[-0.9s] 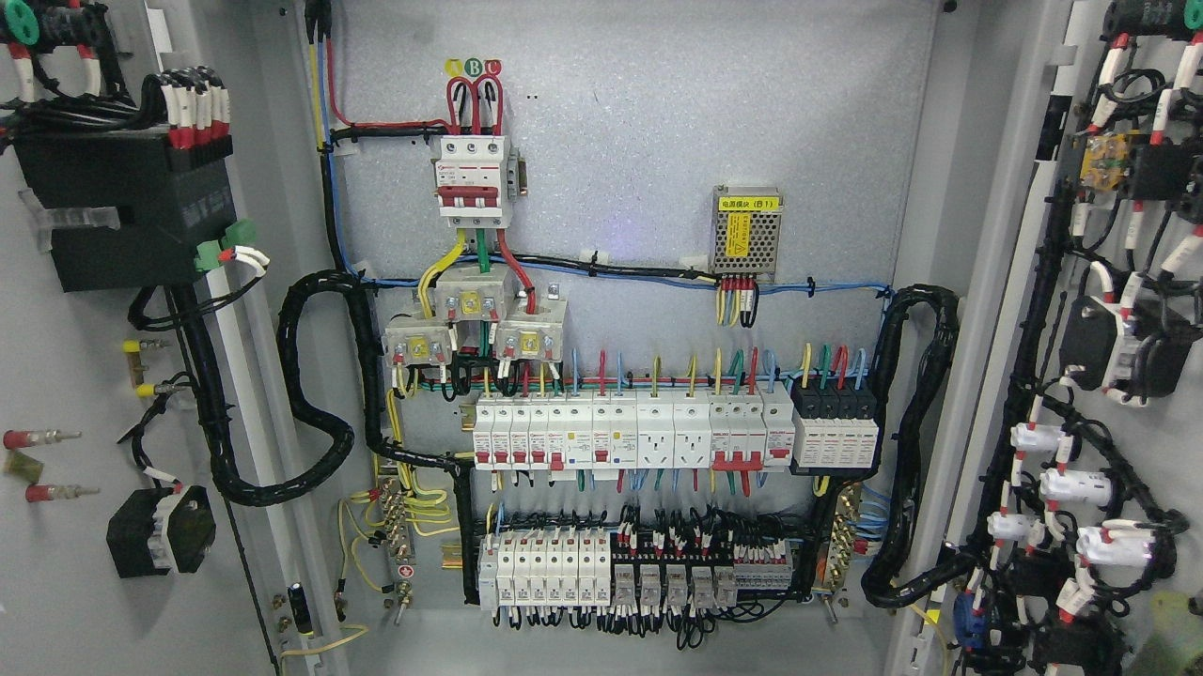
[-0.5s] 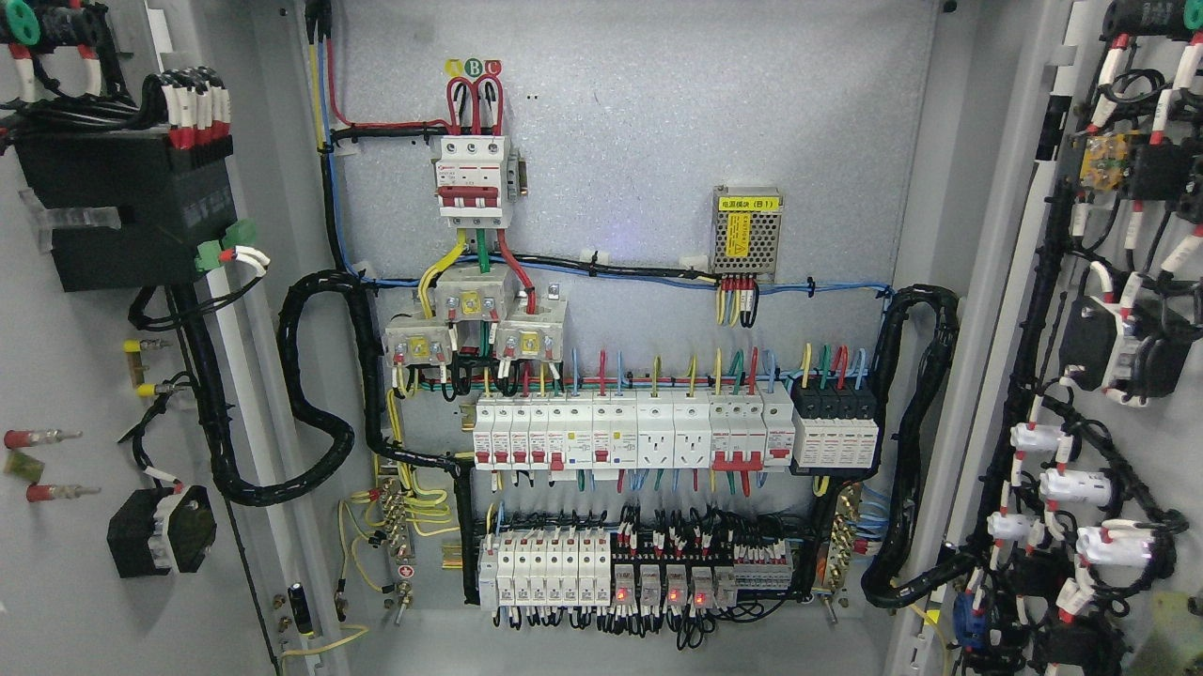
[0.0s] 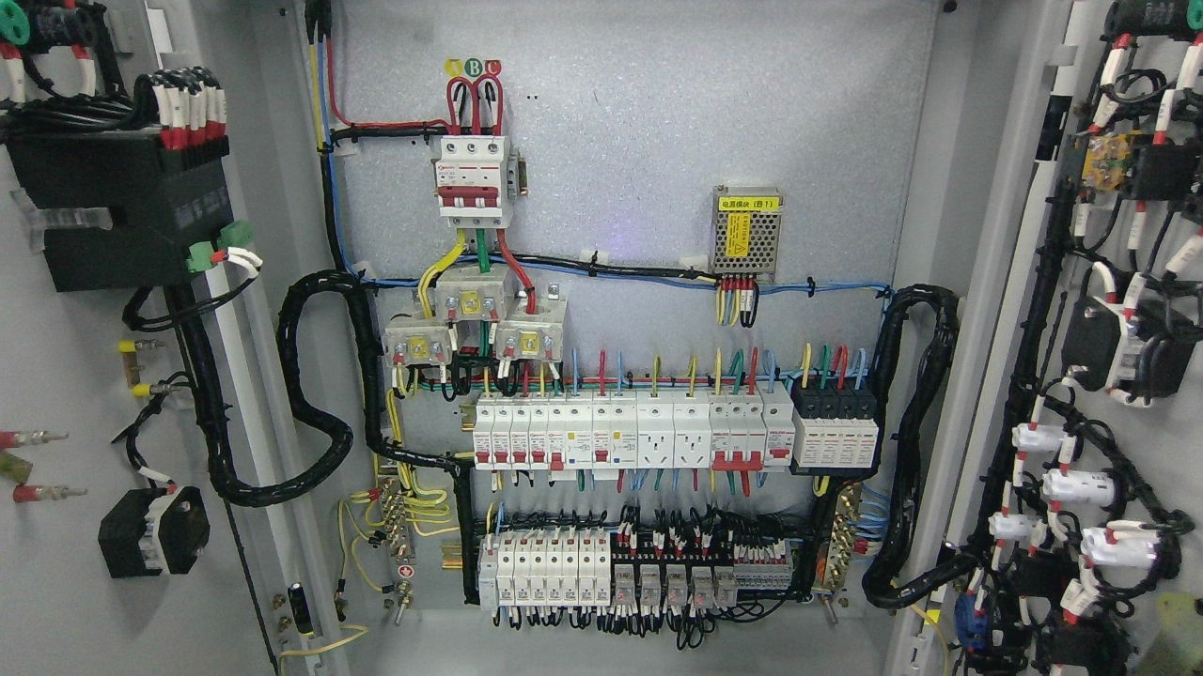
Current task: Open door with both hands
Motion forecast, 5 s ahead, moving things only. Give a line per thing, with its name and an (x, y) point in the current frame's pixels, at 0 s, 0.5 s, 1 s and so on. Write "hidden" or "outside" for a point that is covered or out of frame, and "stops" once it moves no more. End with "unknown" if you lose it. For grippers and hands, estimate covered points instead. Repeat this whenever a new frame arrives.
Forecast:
grey cabinet door with black meter: (100, 353) (85, 357) (72, 361) (60, 365) (47, 368) (39, 370) stops
grey cabinet door with wired switches: (1107, 366) (1109, 366) (1121, 370) (1132, 374) (1145, 378) (1157, 381) stops

